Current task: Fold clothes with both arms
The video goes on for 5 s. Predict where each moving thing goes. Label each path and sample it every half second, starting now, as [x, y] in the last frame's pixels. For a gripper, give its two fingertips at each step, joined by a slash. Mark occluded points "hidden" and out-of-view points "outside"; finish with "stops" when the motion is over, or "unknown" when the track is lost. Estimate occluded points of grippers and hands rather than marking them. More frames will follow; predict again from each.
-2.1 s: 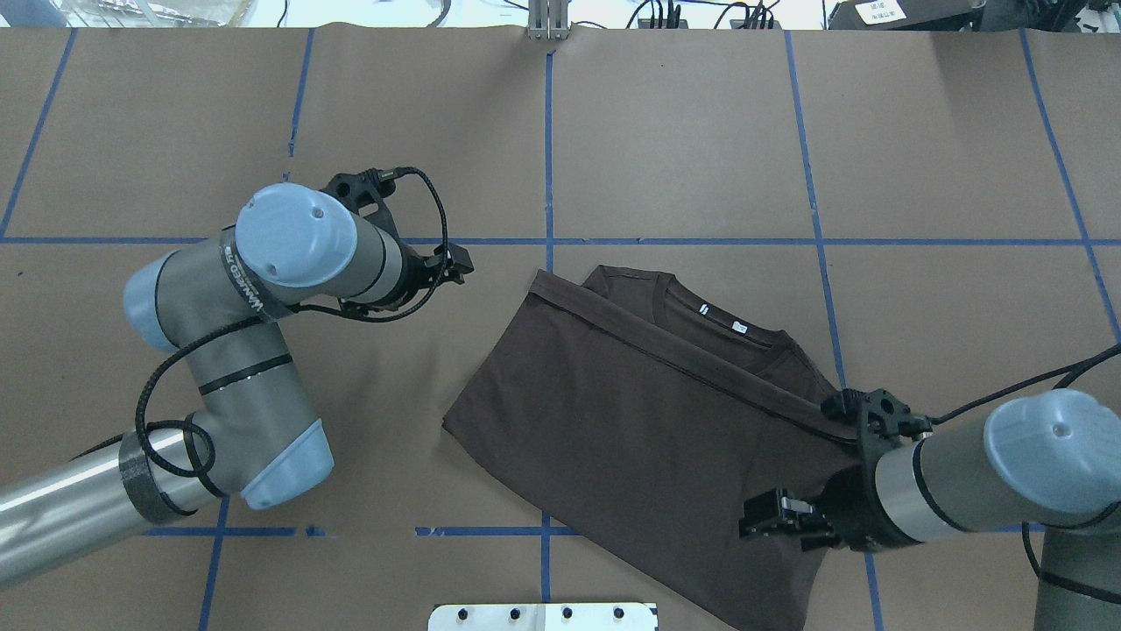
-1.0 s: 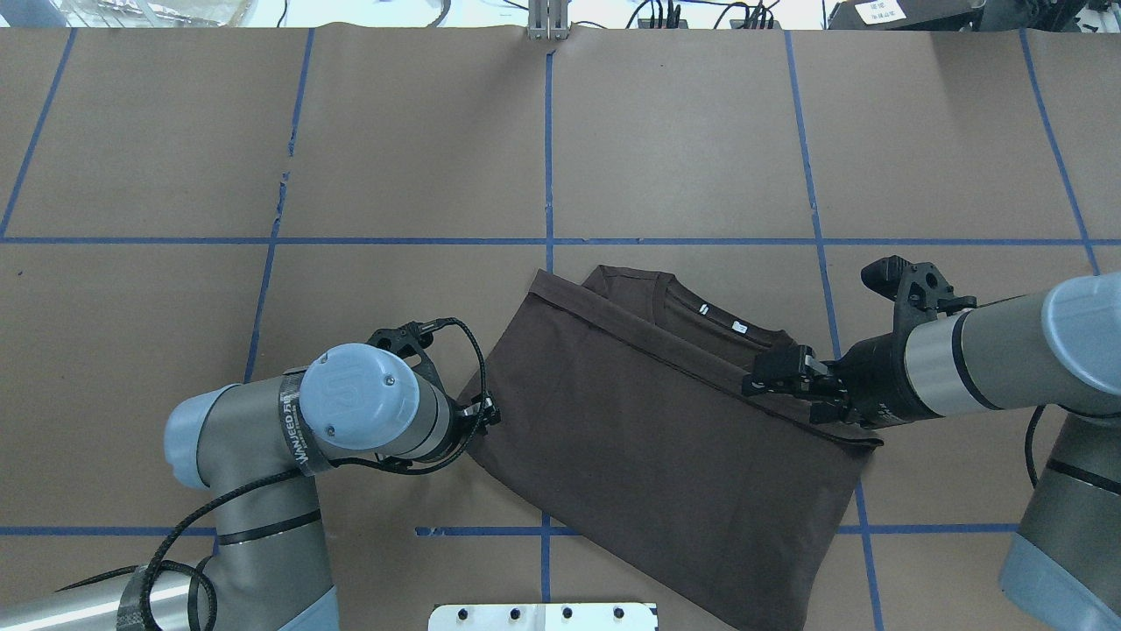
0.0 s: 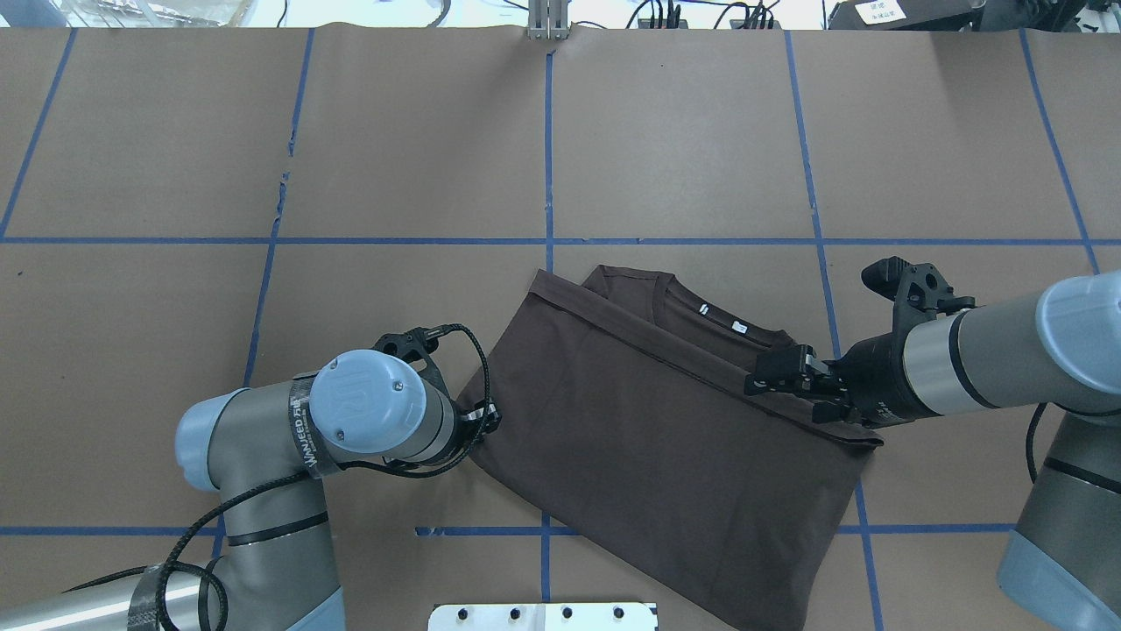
dark brown T-shirt: [664, 435] [665, 433] [626, 398] [582, 360] [570, 334] [559, 310] stops
robot's left gripper: [445, 451]/[481, 434] [464, 427]/[465, 427] [440, 362]/[441, 362] [429, 239]/[429, 238] [462, 162]/[463, 162] [462, 149]/[484, 145] [407, 142]/[465, 134] [365, 163]/[431, 154] [357, 184]/[426, 175] [359, 189]/[428, 181] [367, 200]/[435, 193]
robot's right gripper: [748, 387]/[810, 412] [751, 387]/[814, 413] [750, 386]/[812, 411] [751, 384]/[813, 409] [751, 382]/[813, 407] [749, 381]/[810, 406] [724, 367]/[786, 391] [639, 377]/[708, 389] [618, 409]/[688, 407] [620, 437]/[688, 435] [633, 443]/[701, 441]

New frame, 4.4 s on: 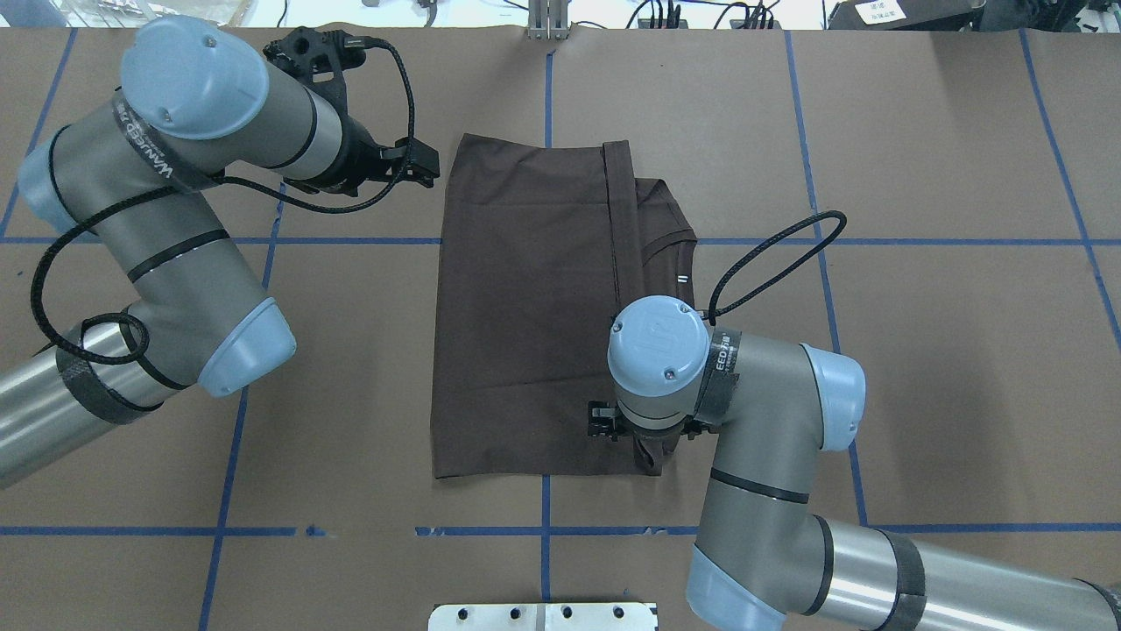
robot's left gripper: [359, 187]/[428, 179] [366, 199]/[434, 191] [368, 201]/[437, 194] [370, 202]/[439, 195] [379, 211]/[447, 205] stops
robot's right gripper: [618, 434]/[687, 432] [630, 442]/[698, 440] [642, 445]/[710, 444] [659, 443]/[727, 442] [686, 425]/[754, 425] [685, 387]/[756, 386] [649, 334]/[715, 329] [626, 292]/[689, 288] [631, 293]/[693, 288] [632, 294]/[693, 290] [641, 297]/[702, 292]

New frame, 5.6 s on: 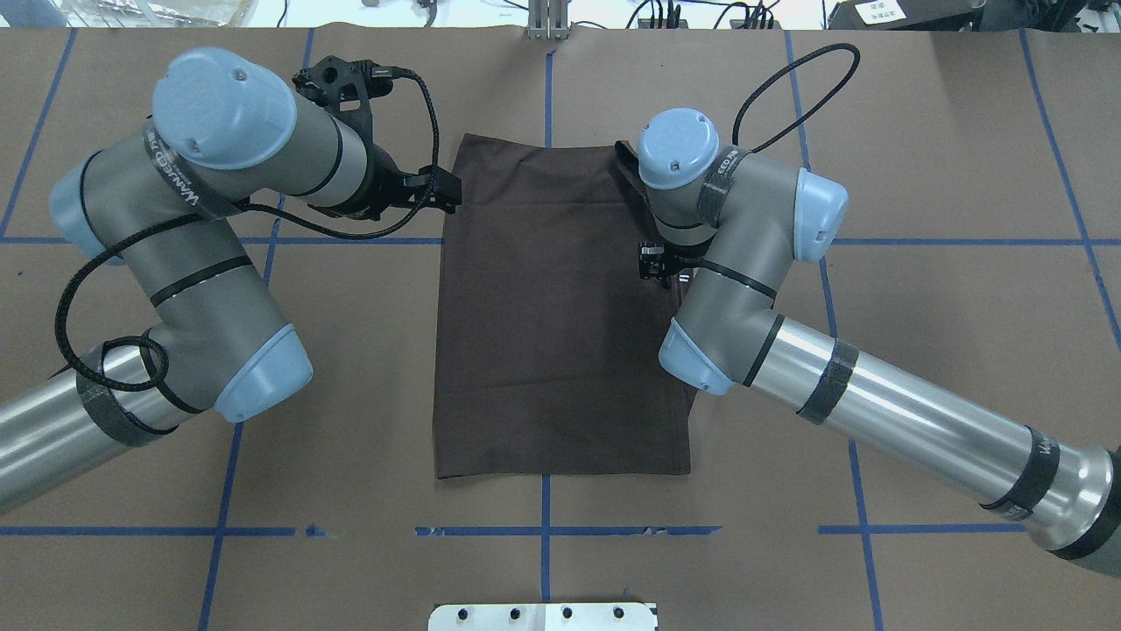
robot's left gripper: [381, 211]/[450, 205] [385, 211]/[453, 205] [401, 272]/[468, 254] [402, 404]/[465, 368] [422, 489]/[480, 447] [422, 484]/[476, 445] [432, 481]/[483, 445] [444, 472]/[476, 450] [449, 466]/[471, 450] [456, 463]/[457, 461] [462, 460]/[464, 459]
robot's right gripper: [669, 284]/[730, 279] [691, 262]/[754, 258] [670, 259]/[736, 257] [651, 289]/[722, 294] [643, 310]/[715, 319] [641, 313]/[713, 322] [642, 314]/[714, 322] [642, 314]/[714, 322] [641, 313]/[713, 322] [641, 314]/[714, 322] [639, 324]/[711, 341]

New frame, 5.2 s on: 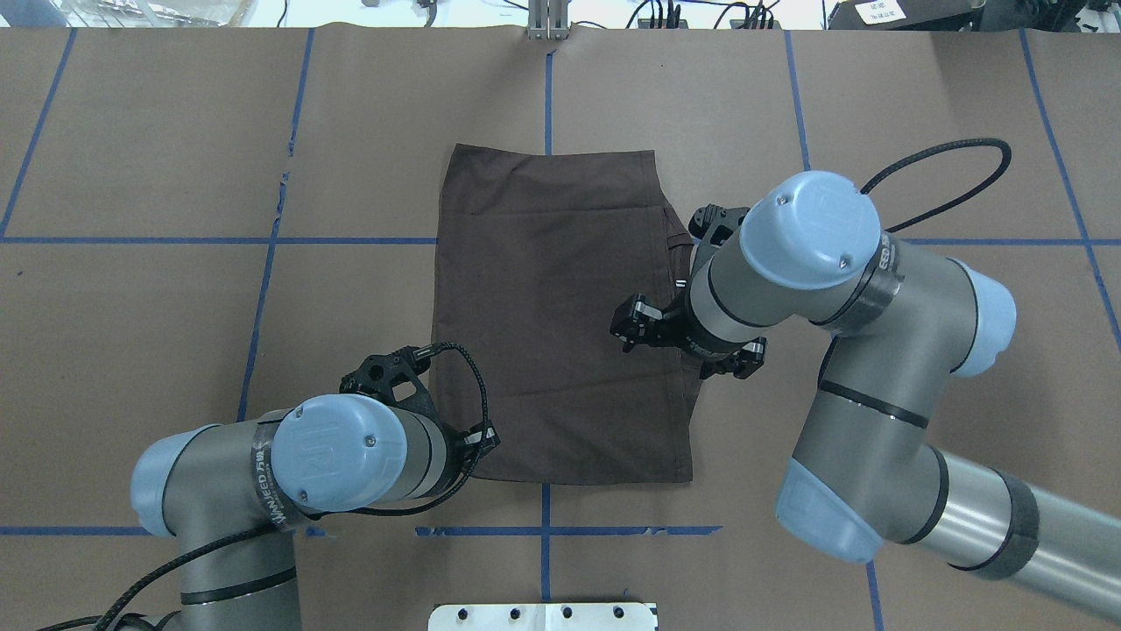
dark brown T-shirt: [562, 319] [562, 319] [562, 319] [562, 319] [562, 319] [562, 319] [562, 319] [562, 319] [562, 321] [557, 328] [548, 351]
robot's left gripper: [464, 459]/[466, 459] [467, 458]/[469, 457] [467, 459]/[469, 458] [469, 458]/[471, 457] [469, 456]/[471, 455] [469, 455]/[471, 454] [469, 455]/[471, 454] [469, 455]/[471, 454] [469, 455]/[471, 454] [472, 461]/[474, 460] [460, 494]/[463, 493]
robot's right gripper: [630, 345]/[701, 368] [616, 404]/[677, 443] [621, 428]/[676, 472] [629, 433]/[683, 476] [635, 435]/[689, 478] [637, 436]/[689, 477] [645, 437]/[682, 467] [650, 433]/[678, 455] [657, 438]/[660, 441] [649, 439]/[652, 442] [638, 478]/[642, 481]

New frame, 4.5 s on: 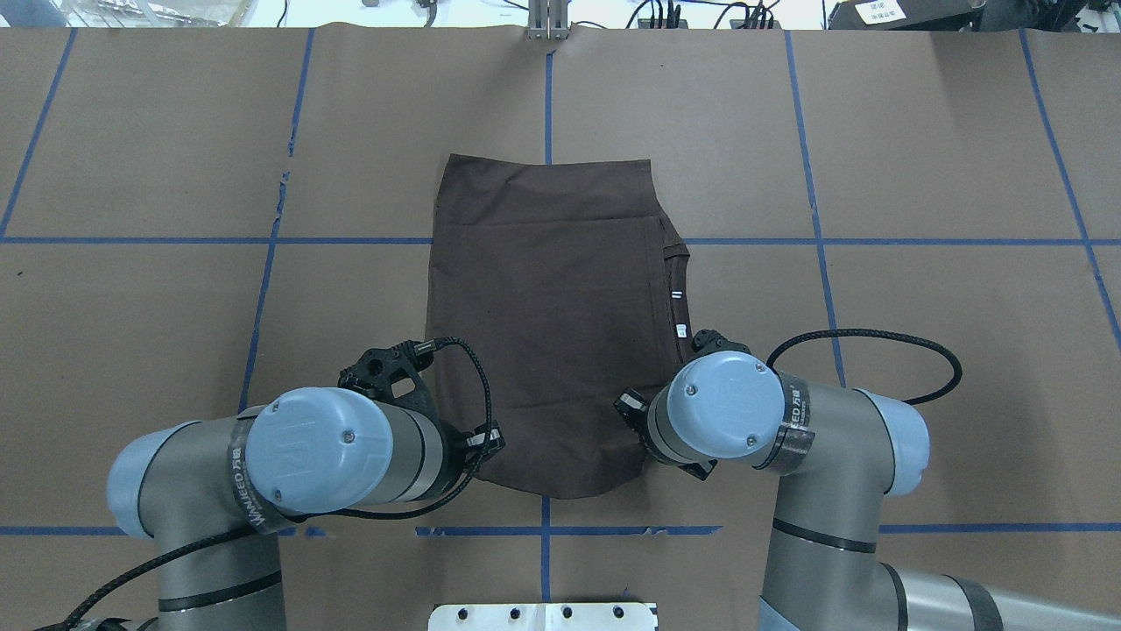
dark brown T-shirt: [557, 328] [547, 352] [536, 382] [536, 350] [543, 317] [545, 307] [545, 301] stops
robot's left gripper: [472, 461]/[474, 460] [459, 496]/[462, 495] [447, 514]/[450, 513] [440, 391]/[443, 390] [438, 305]/[441, 304] [442, 270]/[445, 269] [441, 248]/[448, 245] [386, 194]/[442, 175] [362, 171]/[425, 152] [256, 156]/[323, 146] [20, 111]/[98, 129]
robot's right gripper: [649, 439]/[652, 442] [638, 480]/[642, 482] [636, 475]/[640, 478] [628, 360]/[632, 363] [626, 287]/[629, 290] [621, 262]/[624, 264] [612, 220]/[628, 236] [611, 183]/[658, 223] [595, 185]/[648, 228] [619, 188]/[685, 219] [811, 150]/[884, 151]

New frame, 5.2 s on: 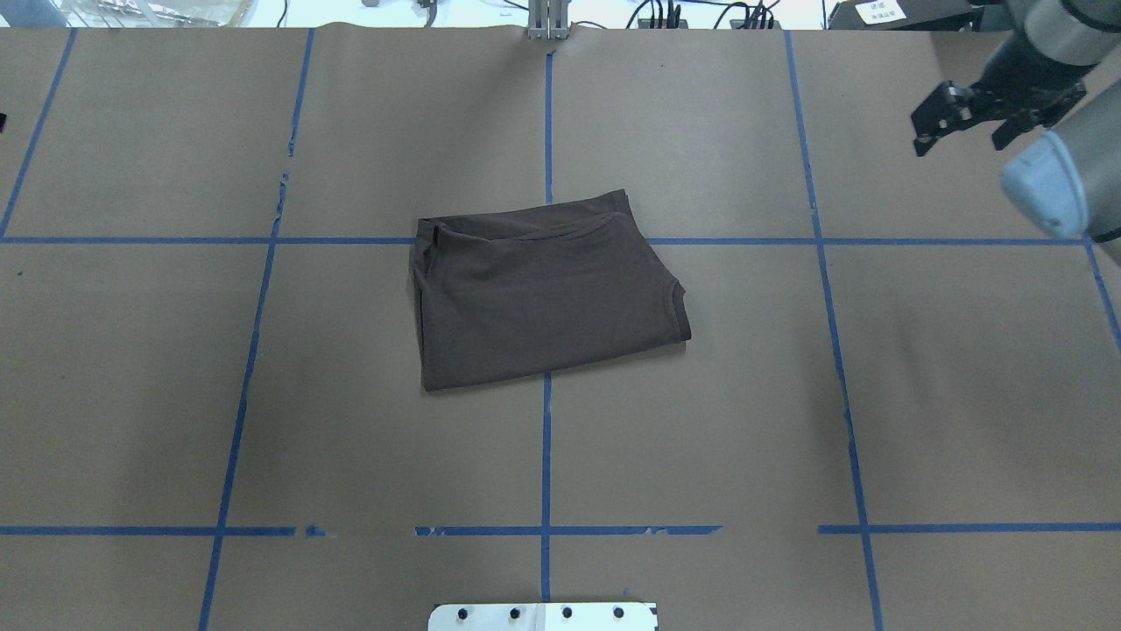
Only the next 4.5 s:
robot's right gripper: [922, 154]/[995, 147] outside outside outside outside outside stops

